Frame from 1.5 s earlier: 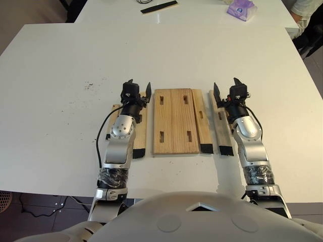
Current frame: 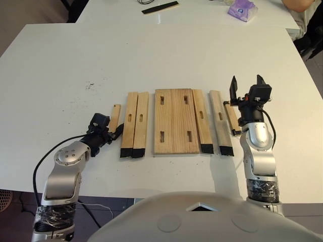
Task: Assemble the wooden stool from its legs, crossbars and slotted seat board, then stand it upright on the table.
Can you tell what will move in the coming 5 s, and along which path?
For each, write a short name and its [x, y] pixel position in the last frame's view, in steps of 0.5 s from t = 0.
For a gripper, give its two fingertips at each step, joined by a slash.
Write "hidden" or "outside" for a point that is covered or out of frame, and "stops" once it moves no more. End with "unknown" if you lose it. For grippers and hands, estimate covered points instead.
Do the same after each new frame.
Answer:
short wooden crossbar: [113, 122] [111, 121] [105, 116] [146, 66] [189, 85] [194, 90] [195, 94] [194, 93] [238, 90] [233, 98] [229, 107]
left gripper: [107, 120]/[124, 124] [106, 118]/[121, 121] [102, 113]/[112, 114] [142, 61]/[152, 65] [185, 80]/[193, 90] [190, 83]/[198, 94] [191, 87]/[199, 98] [187, 83]/[200, 96] [175, 86]/[190, 97] [173, 86]/[188, 96] [171, 87]/[186, 96]
right gripper: [234, 76]/[257, 75] [232, 79]/[254, 78] [231, 77]/[253, 76] [209, 64]/[229, 57] [226, 62]/[219, 46] [201, 84]/[197, 69] [192, 90]/[191, 80] [194, 90]/[195, 81] [232, 93]/[235, 83] [228, 102]/[229, 92] [224, 111]/[223, 101]

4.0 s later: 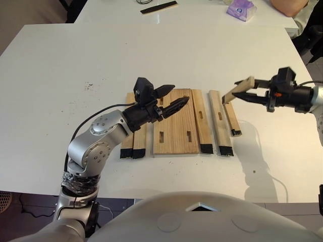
short wooden crossbar: [238, 90] [233, 98] [229, 107] [224, 106] [221, 103] [221, 102] [219, 103] [217, 103] [218, 101] [220, 98] [222, 98]
wooden leg with black tape: [221, 123] [220, 123] [219, 124] [215, 122] [213, 119] [213, 118] [213, 118] [213, 118] [213, 116] [214, 113] [214, 113]
left gripper: [175, 86]/[190, 97] [173, 86]/[188, 96] [171, 87]/[186, 96] [172, 90]/[186, 99] [173, 91]/[187, 100] [170, 90]/[184, 99] [167, 91]/[181, 99] [165, 93]/[178, 100] [162, 97]/[175, 104] [159, 102]/[172, 109] [159, 106]/[172, 113]
right gripper: [232, 93]/[235, 83] [228, 102]/[229, 92] [224, 111]/[223, 101] [216, 118]/[218, 107] [219, 106]/[223, 92] [222, 59]/[231, 45] [222, 49]/[231, 35] [221, 51]/[230, 36] [220, 90]/[226, 75] [220, 140]/[222, 124] [215, 130]/[226, 116]

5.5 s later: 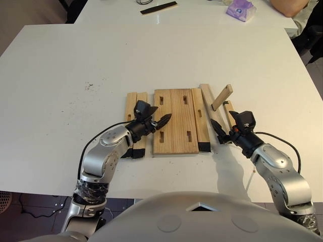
short wooden crossbar: [222, 98] [222, 98] [228, 76] [245, 23] [257, 28] [248, 49] [219, 77] [186, 106] [176, 115] [175, 113] [176, 116]
wooden leg with black tape: [214, 113] [215, 113] [217, 96] [216, 52] [196, 67] [186, 84] [166, 95] [143, 105] [139, 114] [139, 112] [142, 115]
left gripper: [158, 107]/[172, 114] [159, 108]/[173, 115] [160, 106]/[173, 113] [166, 85]/[182, 93] [190, 62]/[201, 81] [196, 71]/[202, 87] [178, 85]/[183, 101] [156, 99]/[159, 116] [150, 109]/[153, 125] [150, 106]/[152, 122] [150, 112]/[155, 127]
right gripper: [210, 119]/[229, 111] [209, 124]/[225, 119] [213, 108]/[228, 106] [220, 74]/[235, 69] [230, 103]/[234, 87] [225, 120]/[225, 101] [229, 114]/[230, 99] [236, 105]/[240, 95] [232, 104]/[237, 94] [230, 105]/[235, 95] [226, 107]/[231, 97]

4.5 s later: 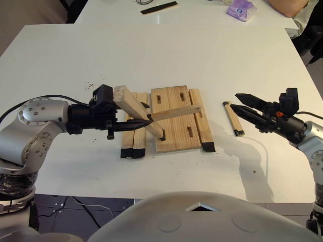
short wooden crossbar: [175, 113] [176, 116] [177, 117] [177, 117] [177, 117] [177, 118] [179, 123] stops
wooden leg with black tape: [129, 125] [129, 125] [129, 125] [126, 123] [120, 120] [119, 111] [115, 78] [170, 47] [240, 52] [236, 69] [238, 57]
wooden leg with black tape: [139, 112] [142, 115] [144, 117] [144, 117] stops
left gripper: [150, 106]/[152, 122] [150, 112]/[155, 127] [139, 121]/[147, 135] [118, 129]/[129, 140] [111, 126]/[122, 136] [109, 118]/[121, 124] [102, 90]/[116, 94] [134, 69]/[148, 85] [175, 75]/[187, 104] [180, 87]/[190, 114] [180, 44]/[190, 70]
right gripper: [230, 105]/[235, 95] [226, 107]/[231, 97] [226, 112]/[232, 101] [230, 115]/[236, 105] [228, 114]/[235, 103] [230, 108]/[236, 98] [246, 85]/[253, 76] [247, 80]/[247, 55] [242, 87]/[233, 40] [222, 95]/[212, 61] [219, 77]/[212, 50]

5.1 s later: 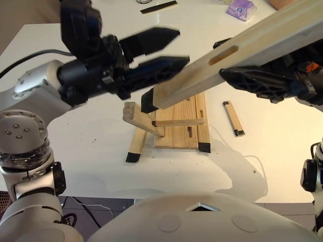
slotted wooden seat board: [176, 117] [175, 118] [175, 120] [174, 122] [175, 121] [175, 120] [175, 120] [173, 121] [170, 121] [168, 120] [167, 120]
short wooden crossbar: [179, 123] [176, 124] [174, 126] [171, 128] [173, 128] [176, 127] [177, 127] [176, 127] [175, 127] [173, 126] [171, 126]
wooden leg with black tape: [238, 53] [233, 76] [227, 99] [222, 123] [222, 123] [221, 124] [220, 125] [216, 122] [212, 119] [209, 117] [207, 116]
wooden leg with black tape: [144, 119] [141, 120] [138, 121] [135, 122] [137, 123] [140, 124] [142, 125] [141, 127] [139, 128] [138, 129] [136, 129]
left gripper: [180, 32]/[190, 59] [165, 50]/[175, 73] [150, 68]/[161, 86] [136, 86]/[147, 100] [139, 89]/[149, 103] [142, 91]/[152, 107] [144, 94]/[154, 110] [146, 92]/[155, 108] [149, 83]/[158, 100] [170, 73]/[173, 96] [188, 92]/[186, 113]
right gripper: [219, 72]/[213, 46] [215, 93]/[211, 70] [211, 114]/[209, 94] [206, 135]/[206, 118] [206, 136]/[206, 119] [206, 137]/[206, 120] [206, 137]/[205, 121] [202, 135]/[201, 119] [199, 132]/[197, 117] [197, 130]/[194, 115] [195, 130]/[192, 115]

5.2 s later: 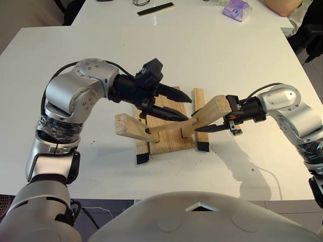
slotted wooden seat board: [167, 120] [166, 121] [166, 120] [169, 120] [170, 121] [173, 118] [177, 114] [174, 114] [173, 121] stops
short wooden crossbar: [171, 126] [169, 126] [170, 126] [172, 127] [175, 126] [178, 122] [178, 118] [175, 118] [164, 124] stops
wooden leg with black tape: [206, 116] [204, 116] [205, 118] [207, 120] [209, 118] [209, 115] [210, 116] [206, 116] [190, 130] [188, 131] [187, 131]
wooden leg with black tape: [140, 130] [140, 130] [140, 130] [141, 129] [142, 129] [142, 129] [140, 130] [140, 130] [136, 130] [131, 128] [126, 125]
wooden leg with black tape: [201, 119] [201, 119] [203, 120] [204, 120] [204, 120] [204, 120] [203, 120] [205, 119] [214, 115] [222, 116] [226, 122]
wooden leg with black tape: [136, 129] [135, 129] [135, 127] [136, 127] [142, 126] [146, 119] [145, 111] [142, 111] [133, 107] stops
left gripper: [192, 101]/[189, 119] [190, 110]/[187, 125] [147, 96]/[149, 113] [132, 105]/[135, 128] [154, 118]/[154, 141] [162, 113]/[162, 135] [155, 117]/[159, 137] [150, 116]/[153, 139] [136, 108]/[142, 136] [129, 109]/[135, 135] [124, 105]/[130, 131]
right gripper: [194, 130]/[191, 115] [193, 130]/[189, 115] [193, 131]/[191, 116] [195, 132]/[193, 117] [197, 131]/[194, 116] [197, 129]/[195, 114] [195, 134]/[193, 114] [204, 137]/[202, 113] [213, 131]/[215, 111] [228, 131]/[232, 113] [223, 139]/[228, 120]

